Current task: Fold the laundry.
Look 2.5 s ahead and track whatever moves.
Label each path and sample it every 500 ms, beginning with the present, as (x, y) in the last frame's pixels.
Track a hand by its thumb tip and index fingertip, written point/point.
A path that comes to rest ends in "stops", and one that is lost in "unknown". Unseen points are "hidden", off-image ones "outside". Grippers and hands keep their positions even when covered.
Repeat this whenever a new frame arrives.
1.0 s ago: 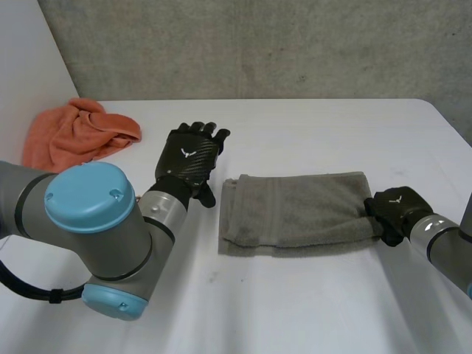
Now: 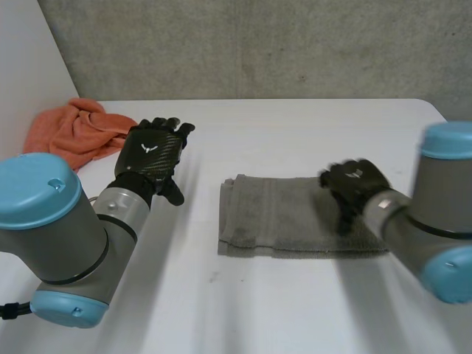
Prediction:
gray towel: (301, 216) (291, 213) (275, 212) (268, 217) stops
left robot hand: (180, 202)/(192, 127) (182, 204)/(195, 129) (201, 196)/(215, 121) (231, 190)/(250, 115) (230, 198)/(256, 121) (229, 206)/(262, 127)
right robot hand: (343, 233)/(322, 184) (342, 234)/(324, 202) (293, 209)/(272, 161) (299, 217)/(283, 151) (301, 242)/(289, 178) (303, 266)/(295, 204)

